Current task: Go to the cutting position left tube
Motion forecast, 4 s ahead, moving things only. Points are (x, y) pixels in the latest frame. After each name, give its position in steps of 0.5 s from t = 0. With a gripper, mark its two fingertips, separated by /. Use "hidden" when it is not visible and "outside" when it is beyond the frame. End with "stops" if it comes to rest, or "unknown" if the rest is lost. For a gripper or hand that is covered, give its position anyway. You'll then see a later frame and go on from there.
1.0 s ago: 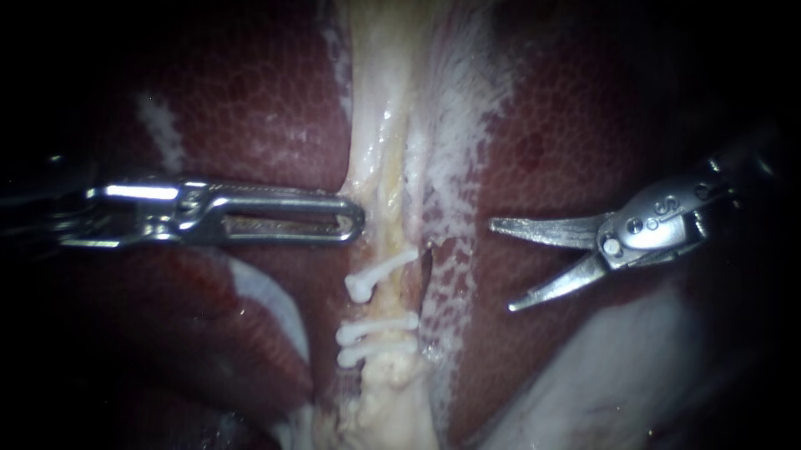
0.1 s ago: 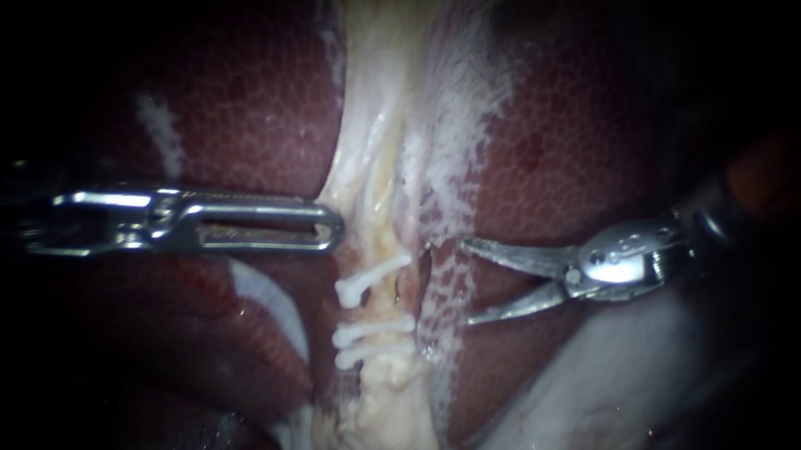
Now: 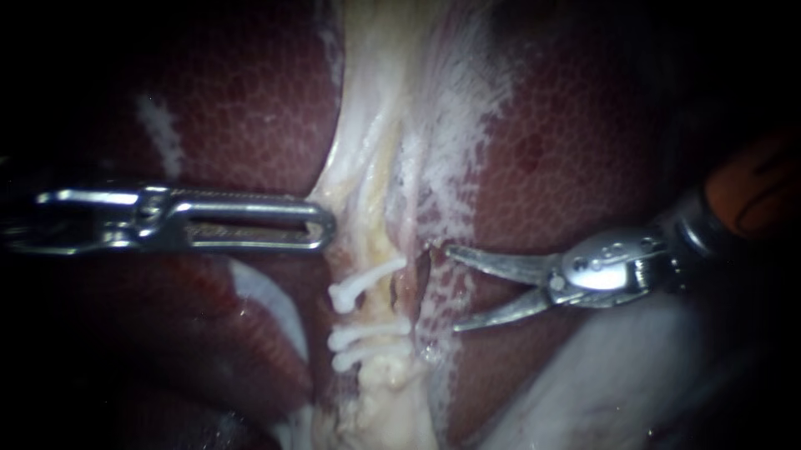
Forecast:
pale tissue tube with white clips: (368, 284) (350, 288) (349, 289) (349, 290) (346, 291) (345, 290) (348, 289) stops
left gripper: (334, 222)/(334, 231) (308, 214)/(308, 224) (307, 215)/(307, 225) (308, 216)/(308, 226) stops
right gripper: (447, 250)/(453, 329) (396, 275)/(401, 350) (373, 287)/(370, 357) (369, 295)/(354, 363) (363, 302)/(341, 371) (353, 306)/(330, 373) (350, 306)/(326, 367) (346, 306)/(322, 361) (344, 306)/(319, 357)

